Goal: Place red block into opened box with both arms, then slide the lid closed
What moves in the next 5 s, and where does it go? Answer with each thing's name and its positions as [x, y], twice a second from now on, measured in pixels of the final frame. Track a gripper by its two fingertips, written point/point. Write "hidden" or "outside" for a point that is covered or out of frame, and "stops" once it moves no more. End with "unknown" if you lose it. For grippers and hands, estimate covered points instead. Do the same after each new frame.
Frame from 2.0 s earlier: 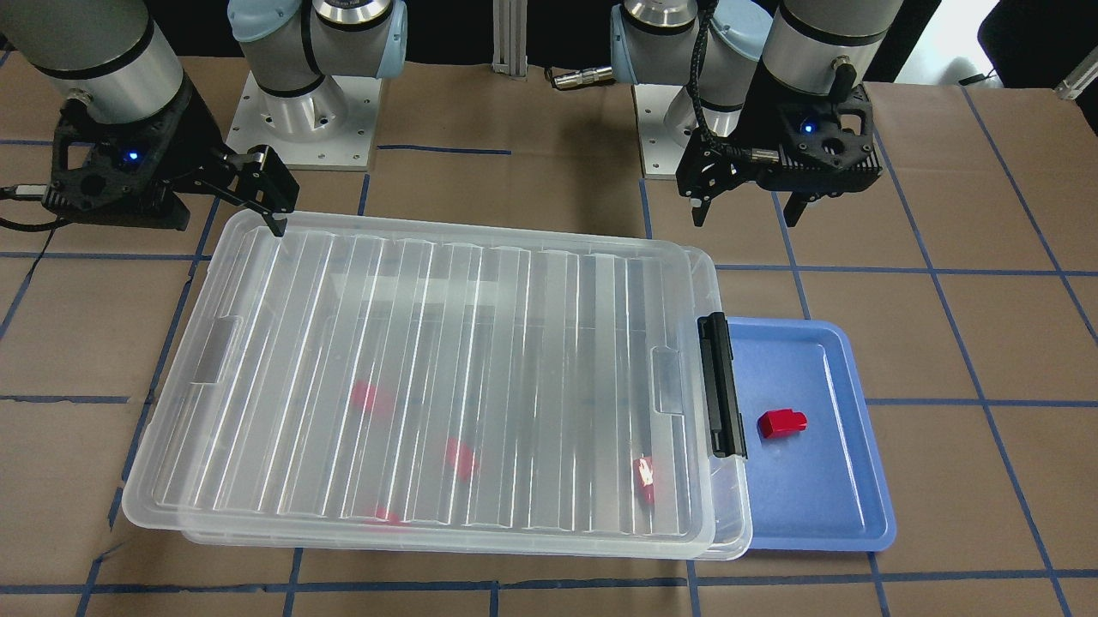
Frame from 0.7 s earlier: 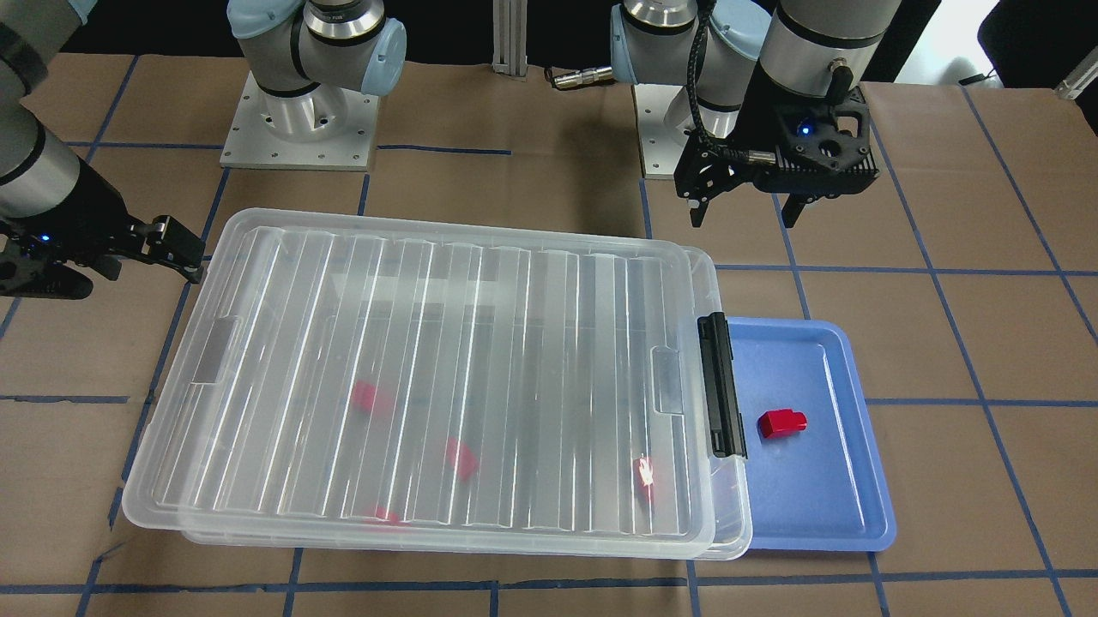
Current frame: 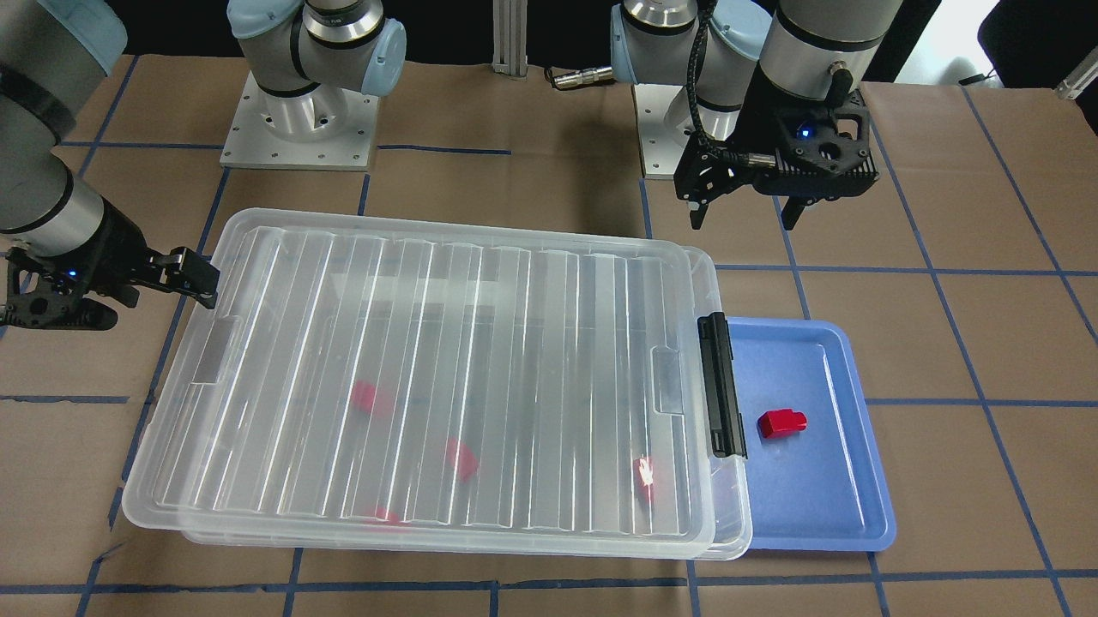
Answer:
clear plastic lid: [439, 384] [417, 383] [394, 382] [355, 381] [309, 378] [268, 375] [242, 372] stops
red block: [782, 423] [782, 423] [782, 423] [782, 423] [782, 423] [782, 423] [782, 423] [782, 423] [781, 421] [786, 416] [789, 399]
robot's left gripper: [780, 225]/[697, 224] [784, 226]/[700, 223] [805, 243]/[722, 223] [846, 293]/[777, 247] [867, 363]/[826, 299] [842, 425]/[820, 359] [815, 456]/[799, 393] [788, 443]/[775, 383] [780, 436]/[771, 394] [782, 430]/[777, 407] [807, 402]/[800, 377]
robot's right gripper: [211, 301]/[138, 300] [196, 332]/[119, 337] [178, 329]/[97, 339] [129, 319]/[44, 326] [89, 311]/[3, 317] [50, 301]/outside [26, 292]/outside [17, 273]/outside [120, 236]/[33, 219] [243, 209]/[158, 194] [276, 205]/[191, 193]

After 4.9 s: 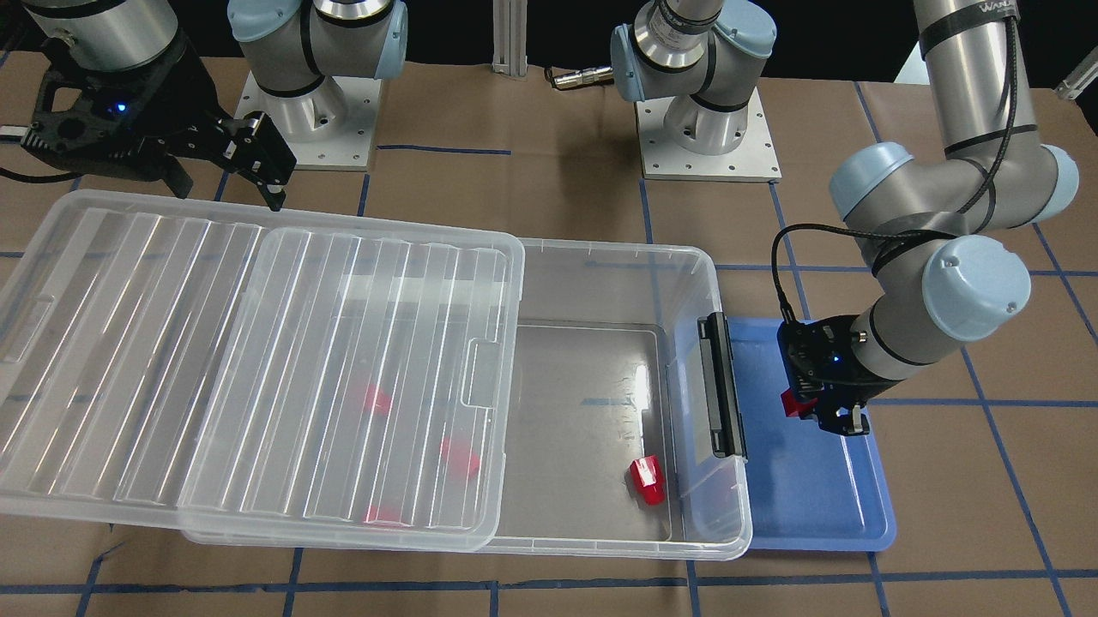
red block: [803, 403] [742, 386] [681, 370] [630, 367] [602, 395] [600, 400] stops
robot's left gripper: [802, 413]/[795, 389] [788, 360]/[779, 335] [693, 353]/[687, 327] [620, 382]/[619, 358] [598, 406]/[598, 383] [594, 419]/[594, 393] [602, 426]/[598, 366] [640, 366]/[622, 302] [680, 326]/[628, 271] [739, 268]/[661, 237] [772, 220]/[688, 211]
robot's right gripper: [276, 204]/[190, 192] [273, 208]/[187, 195] [271, 209]/[184, 196] [271, 207]/[184, 194] [273, 206]/[186, 196] [271, 209]/[183, 199] [268, 210]/[181, 199] [241, 214]/[152, 205] [96, 223]/[9, 213] outside outside

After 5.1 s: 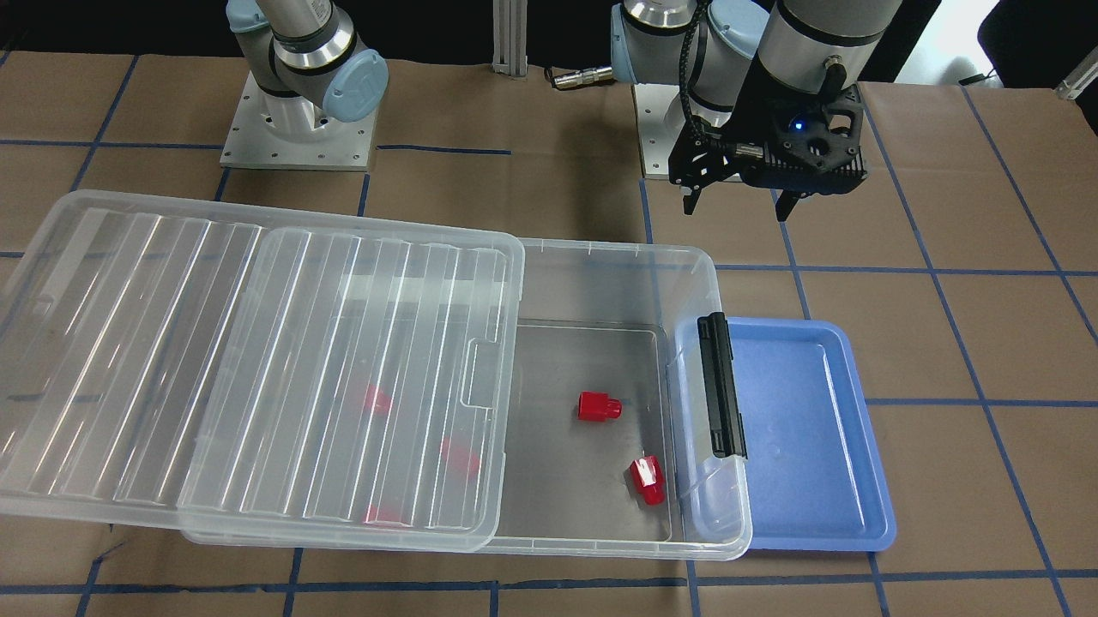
clear plastic lid: [240, 372] [259, 375] [283, 377] [320, 375] [351, 378] [382, 381] [413, 384] [427, 385] [439, 385] stops
robot's right gripper: outside [2, 298]/outside [43, 303]/outside [94, 295]/[25, 287] [115, 299]/[45, 292] [141, 304]/[71, 296] [169, 306]/[100, 297] [188, 306]/[118, 297] [177, 300]/[102, 290] [158, 258]/[73, 246] [242, 237]/[151, 227]

